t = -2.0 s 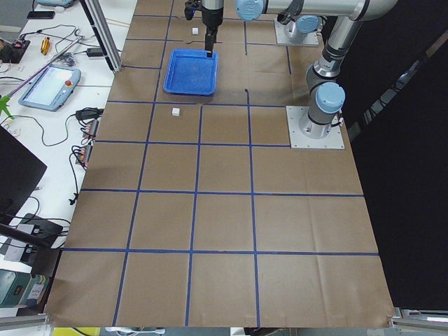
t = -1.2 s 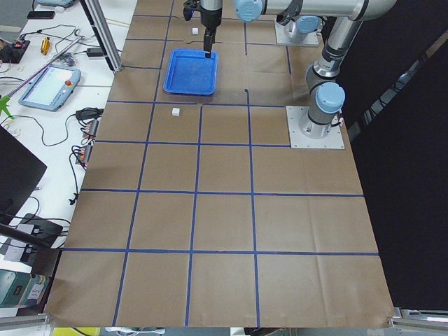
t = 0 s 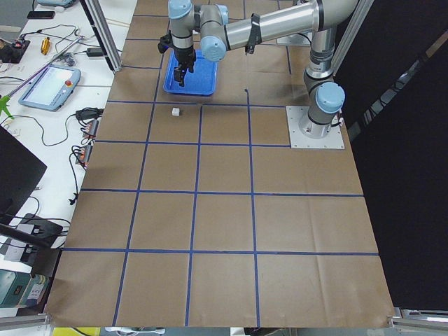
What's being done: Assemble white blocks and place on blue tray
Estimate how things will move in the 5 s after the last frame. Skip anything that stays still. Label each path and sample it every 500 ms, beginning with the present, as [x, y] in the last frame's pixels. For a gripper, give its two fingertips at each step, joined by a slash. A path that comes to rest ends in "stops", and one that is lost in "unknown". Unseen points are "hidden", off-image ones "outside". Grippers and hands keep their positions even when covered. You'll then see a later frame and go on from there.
small white block: [176, 112] [176, 112] [176, 112] [176, 112] [176, 112] [176, 112] [174, 110] [175, 103] [180, 85] [186, 76] [191, 74]
small white block: hidden [195, 31] [195, 31] [195, 31] [195, 31] [195, 31] [195, 31] [195, 31] hidden hidden [189, 10]
left gripper: [181, 86]/[190, 74] [175, 96]/[190, 87] [169, 102]/[188, 98] [165, 106]/[184, 107] [164, 107]/[182, 111] [166, 110]/[183, 113] [168, 109]/[179, 111] [172, 102]/[179, 104] [176, 83]/[184, 85] [182, 75]/[190, 76] [188, 72]/[195, 74]
right gripper: outside outside outside outside [186, 16]/[203, 16] [188, 26]/[204, 26] [189, 28]/[204, 28] [190, 29]/[203, 29] [191, 28]/[201, 28] [189, 20]/[197, 20] [186, 10]/[193, 10]

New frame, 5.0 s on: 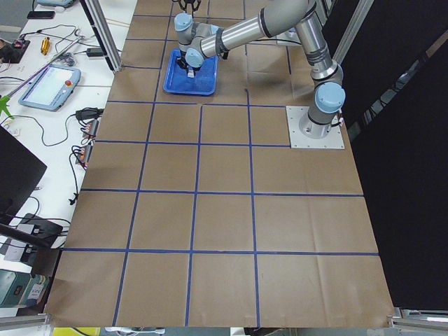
small white block: [189, 10] [190, 9] [191, 8] [194, 12] hidden hidden hidden [196, 52] [196, 56] [195, 62] [195, 66]
left gripper: [188, 72]/[195, 74] [187, 73]/[198, 75] [187, 74]/[202, 76] [185, 72]/[200, 74] [187, 59]/[204, 60] [191, 50]/[209, 48] [197, 45]/[217, 37] [198, 48]/[210, 41] [197, 51]/[205, 43] [196, 53]/[202, 45] [195, 55]/[200, 47]
right gripper: [186, 10]/[193, 10] [187, 8]/[194, 8] [188, 7]/[195, 7] [190, 11]/[197, 11] outside outside [190, 36]/[197, 36] [192, 47]/[199, 47] [192, 55]/[199, 55] [192, 61]/[199, 61] [191, 65]/[199, 65]

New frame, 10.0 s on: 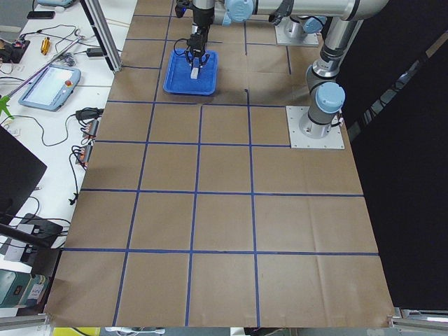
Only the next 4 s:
right gripper: [192, 69]/[199, 69] [189, 67]/[201, 68] [186, 65]/[202, 67] [186, 53]/[202, 56] [186, 36]/[202, 39] outside outside outside outside

